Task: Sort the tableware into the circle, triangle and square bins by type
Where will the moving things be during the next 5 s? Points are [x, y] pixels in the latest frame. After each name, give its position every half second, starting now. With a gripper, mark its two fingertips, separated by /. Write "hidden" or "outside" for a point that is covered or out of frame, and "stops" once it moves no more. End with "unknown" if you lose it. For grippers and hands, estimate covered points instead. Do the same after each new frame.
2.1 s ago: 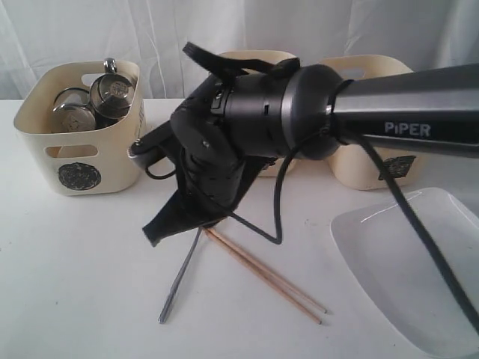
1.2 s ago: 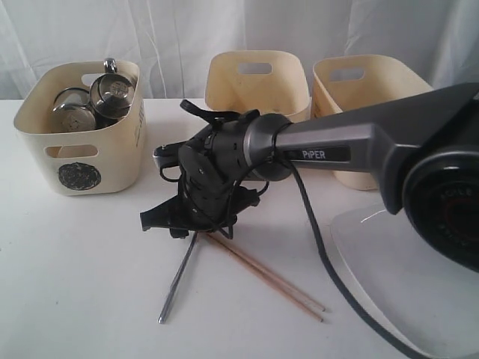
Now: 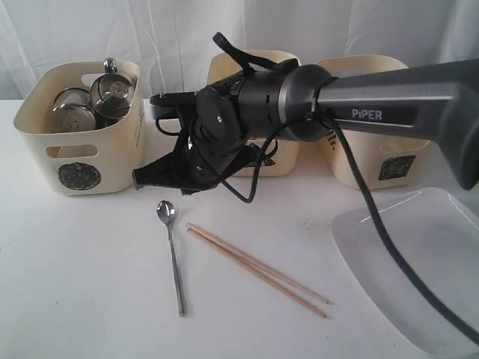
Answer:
long metal spoon: [173, 256] [173, 256] [176, 231] [234, 163] [288, 95] [268, 51] [276, 115] [269, 136] stops
wooden chopstick: [258, 263] [258, 263] [258, 263] [258, 263] [258, 263] [258, 263] [258, 263] [258, 263] [258, 263] [257, 254] [255, 235]
robot's right gripper: [181, 188]/[181, 188] [147, 252]/[175, 238] [164, 257]/[168, 255] [243, 176]/[247, 175] [295, 54]/[298, 55] [265, 33]/[268, 34] [250, 52]/[263, 52] [303, 146]/[304, 146] [267, 263]/[276, 253] [273, 271]/[284, 255] [272, 246]/[279, 237]

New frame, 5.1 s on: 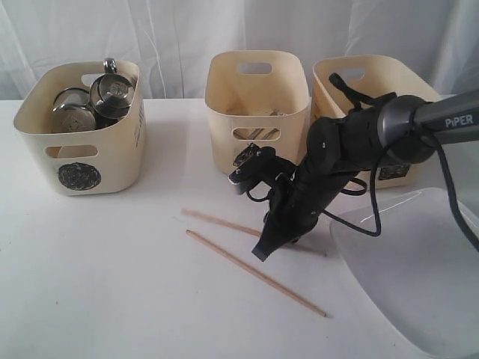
wooden chopstick: [254, 233] [263, 236] [262, 160] [260, 83] hidden hidden hidden [253, 133] [253, 133] hidden [253, 133]
wooden chopstick: [257, 273] [257, 273] [257, 273] [257, 273] [257, 273] [257, 273] [257, 273] [257, 273] [262, 262] [283, 193] [298, 63]
robot's right gripper: [273, 244]/[278, 238] [274, 240]/[276, 237] [276, 87]/[279, 86] [260, 71]/[263, 71] [235, 70]/[249, 70] [234, 204]/[234, 204] [212, 273]/[224, 250] [213, 265]/[228, 243] [224, 265]/[227, 262] [242, 164]/[244, 163] [297, 5]/[298, 7]

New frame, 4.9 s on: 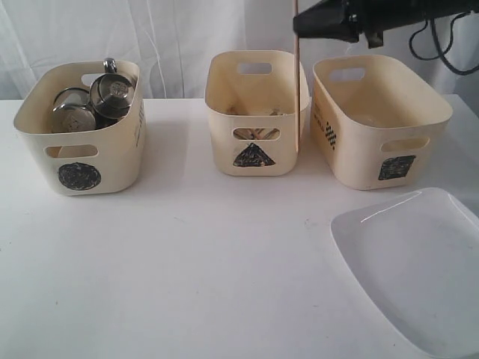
wooden chopstick: [297, 72] [304, 28] [281, 67] [262, 110] [256, 126] stops
white square plate: [431, 269] [431, 269] [431, 269] [431, 269] [431, 269] [431, 269] [428, 265] [420, 255] [412, 245] [405, 232] [387, 232]
cream bin with square mark: [380, 121] [380, 121] [380, 121] [380, 121] [380, 121] [380, 121] [379, 121] [378, 119] [376, 118] [373, 114] [373, 114]
robot's right gripper: [290, 27]/[291, 29] outside [270, 15]/[278, 15] outside [466, 16]/[466, 16] outside outside outside outside outside [474, 211]/[476, 212]

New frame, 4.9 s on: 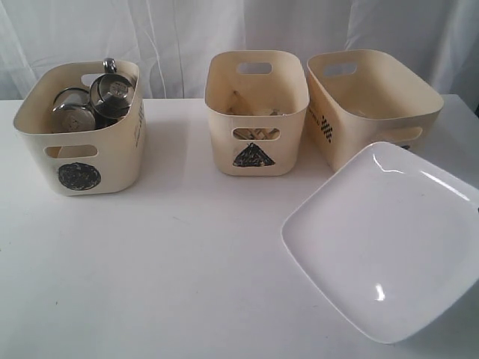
white square plate: [386, 241] [389, 197] [375, 125] [401, 32] [420, 44] [401, 82] [391, 91] stops
robot's right gripper: [478, 215]/outside outside outside outside outside [474, 6]/outside outside outside outside outside outside

